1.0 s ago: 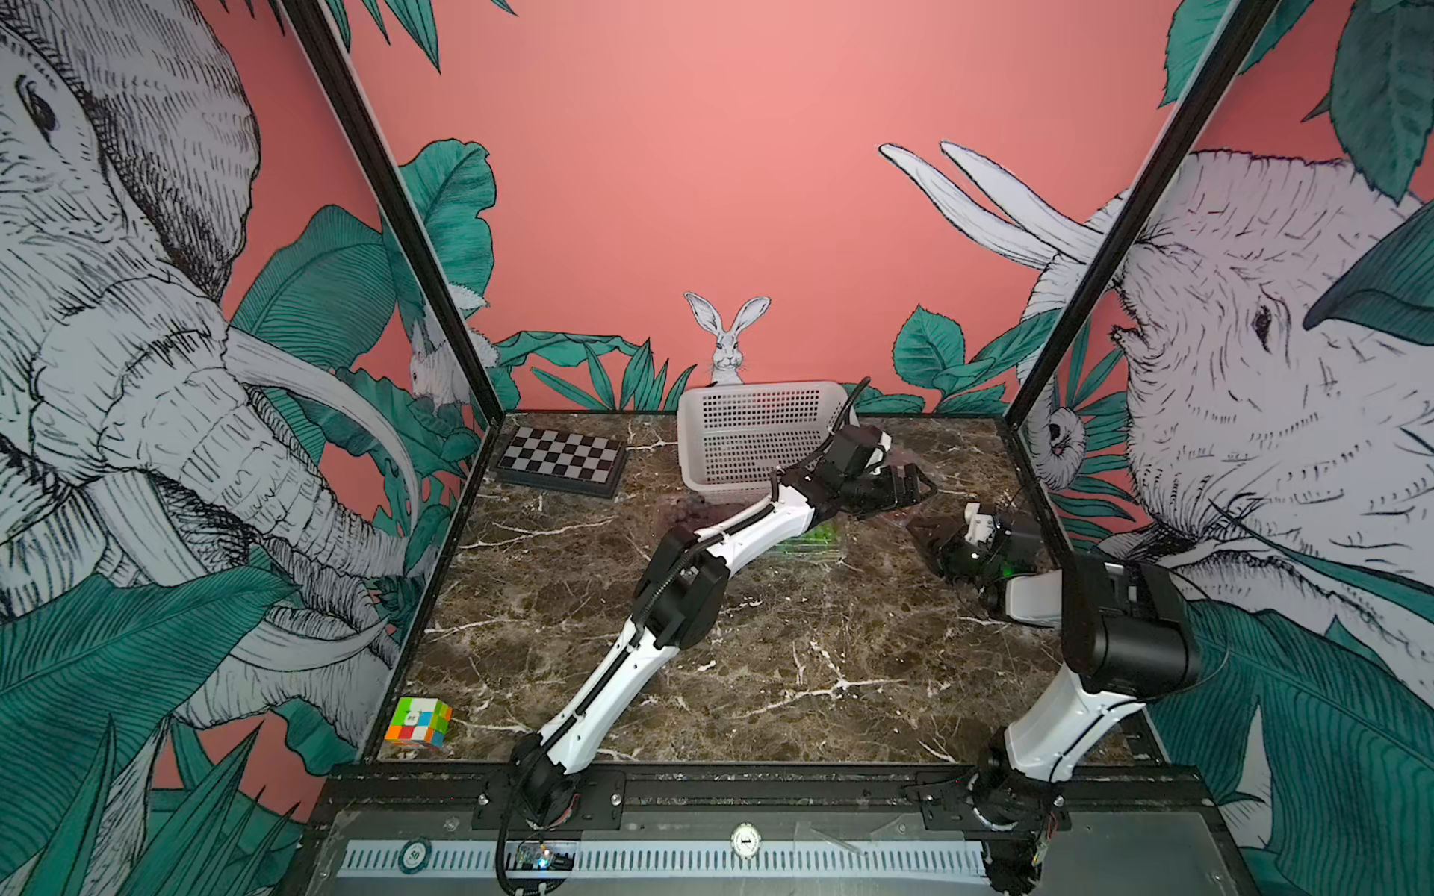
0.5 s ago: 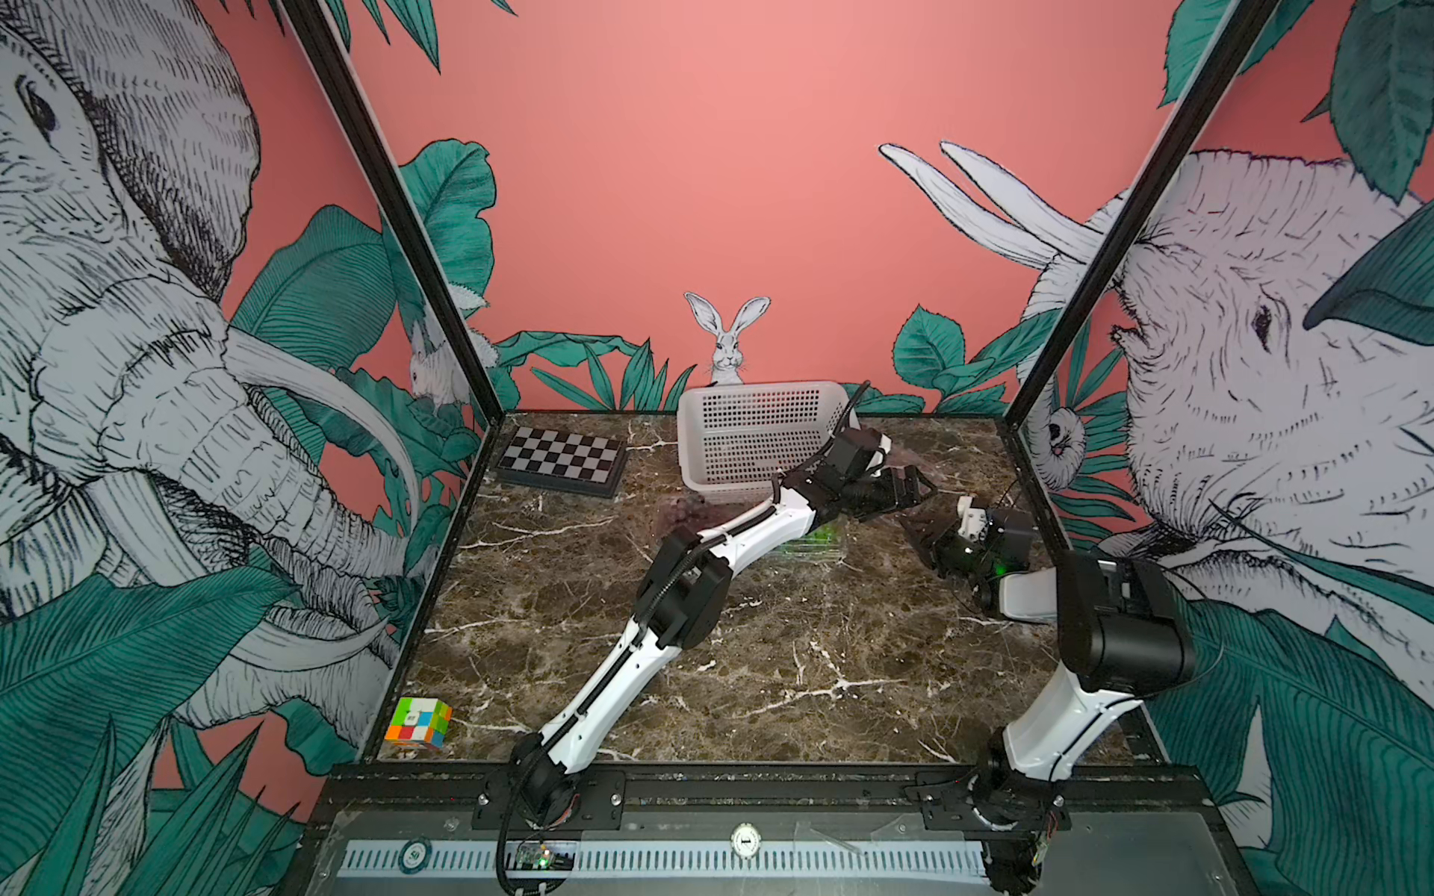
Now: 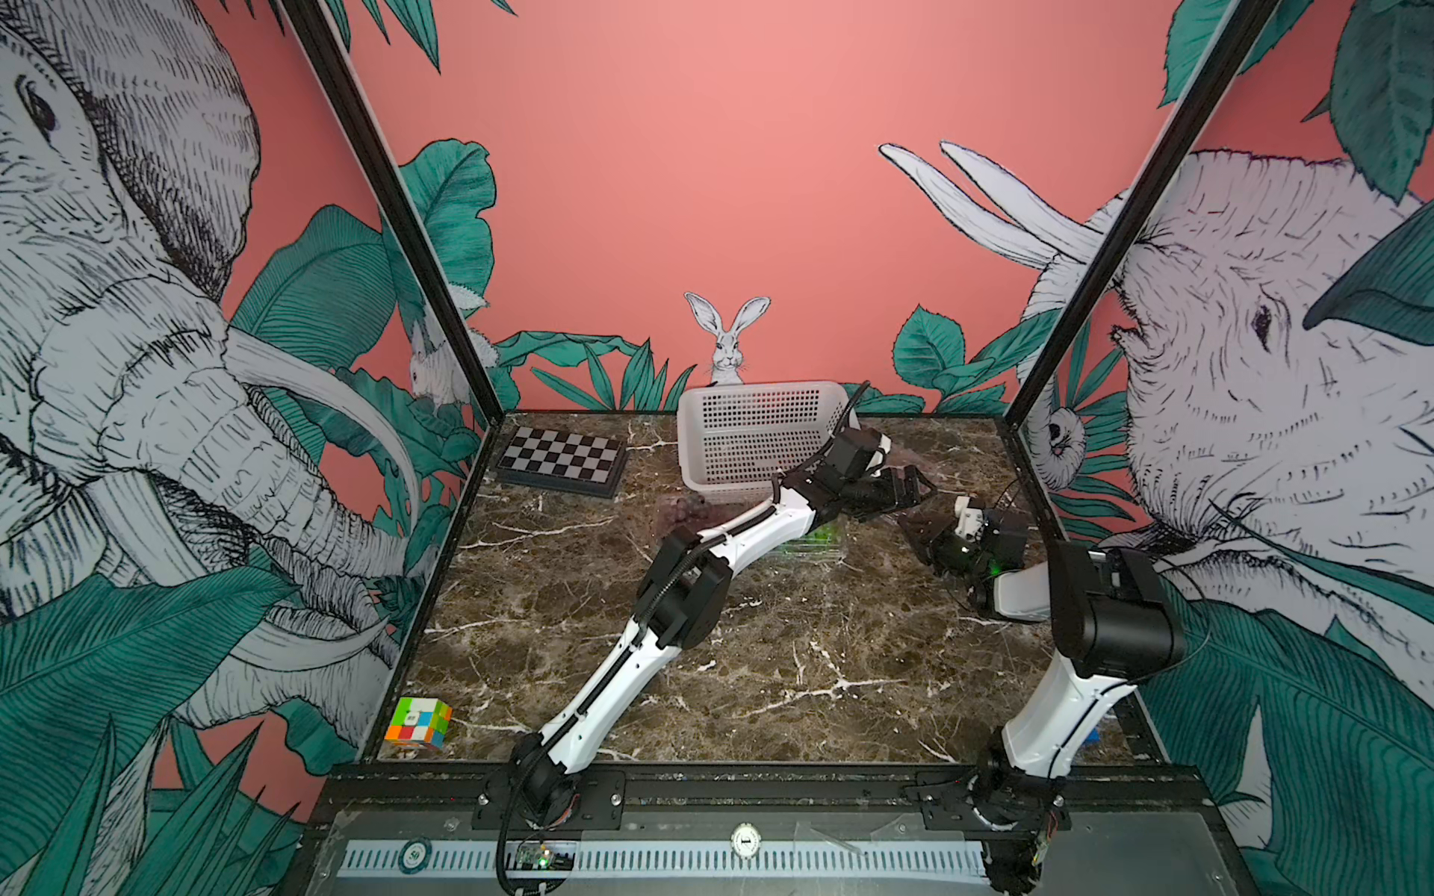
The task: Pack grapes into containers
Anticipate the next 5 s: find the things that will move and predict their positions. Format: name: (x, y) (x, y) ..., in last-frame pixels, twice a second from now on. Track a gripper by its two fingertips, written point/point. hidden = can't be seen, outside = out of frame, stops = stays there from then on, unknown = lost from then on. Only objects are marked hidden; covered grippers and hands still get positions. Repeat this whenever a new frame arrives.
clear clamshell container of red grapes: (914, 508) (914, 508) (914, 506) (914, 502) (911, 497) (904, 496) (896, 500) (890, 510) (885, 526) (884, 535) (884, 538)
robot's left gripper: (898, 504)/(937, 491) (897, 505)/(936, 492) (897, 505)/(936, 492) (898, 506)/(936, 492) (897, 506)/(936, 492) (893, 509)/(932, 494) (881, 510)/(920, 494) (873, 490)/(913, 473) (825, 513)/(866, 497) (811, 528)/(853, 514) (809, 531)/(852, 517)
robot's right gripper: (898, 522)/(900, 527) (899, 523)/(899, 526) (900, 523)/(902, 530) (943, 477)/(968, 508) (940, 439)/(973, 463) (889, 421)/(920, 433) (867, 436)/(897, 445) (872, 454)/(903, 464) (880, 482)/(914, 497) (893, 511)/(930, 533) (893, 521)/(928, 550)

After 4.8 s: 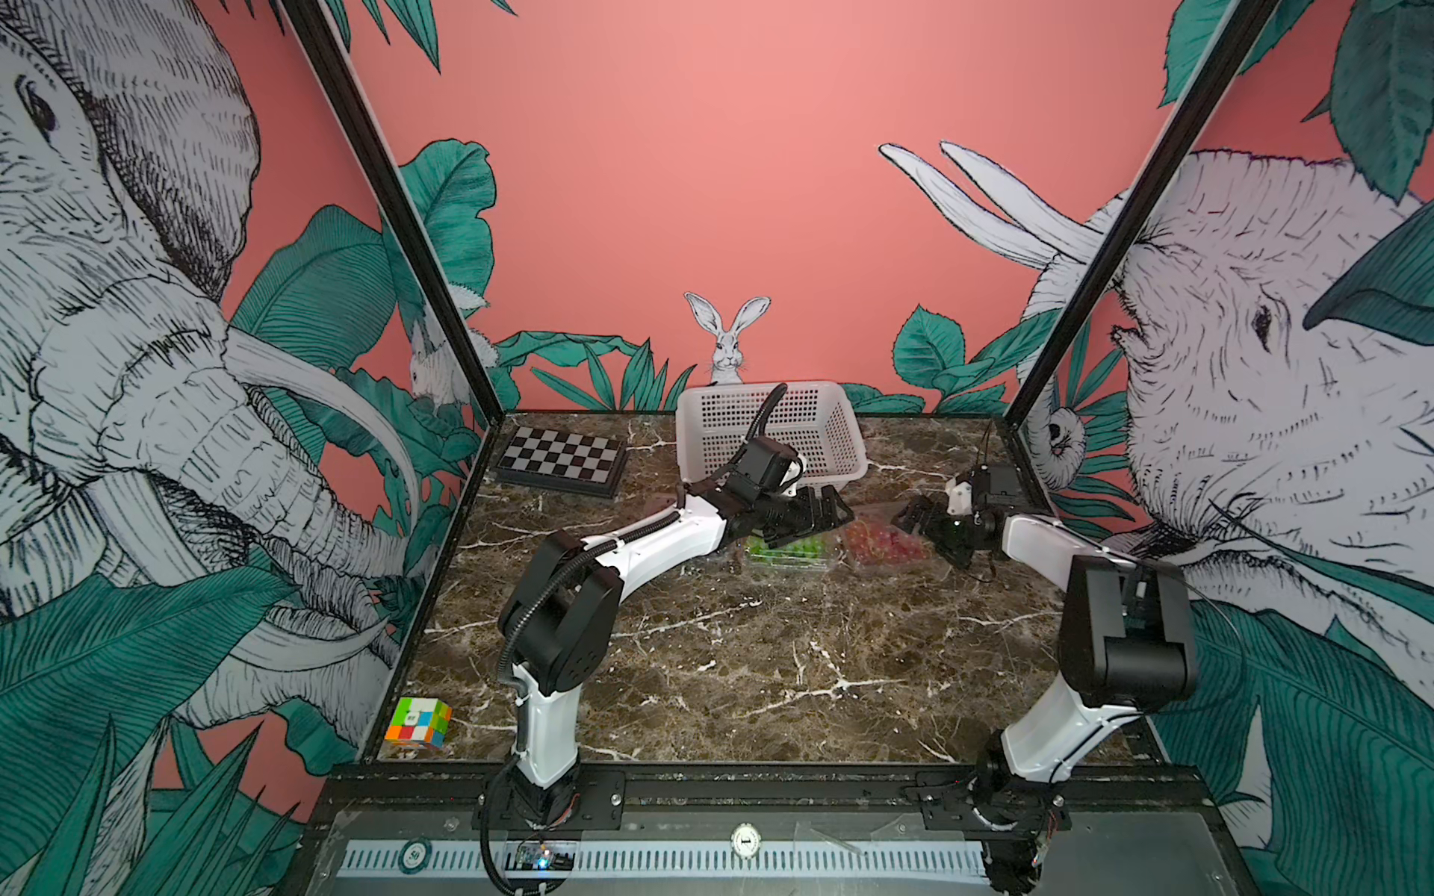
robot's left gripper: (809, 531)/(852, 516) (809, 531)/(852, 517) (809, 532)/(851, 517) (786, 519)/(830, 509) (574, 474)/(627, 459) (512, 543)/(567, 529) (524, 543)/(579, 534) (546, 535)/(599, 534) stops
robot's right gripper: (893, 520)/(928, 547) (896, 528)/(926, 564) (898, 521)/(923, 560) (912, 509)/(941, 546) (970, 511)/(1013, 543) (963, 522)/(1016, 541) (951, 548)/(1006, 561) (938, 527)/(993, 536) stops

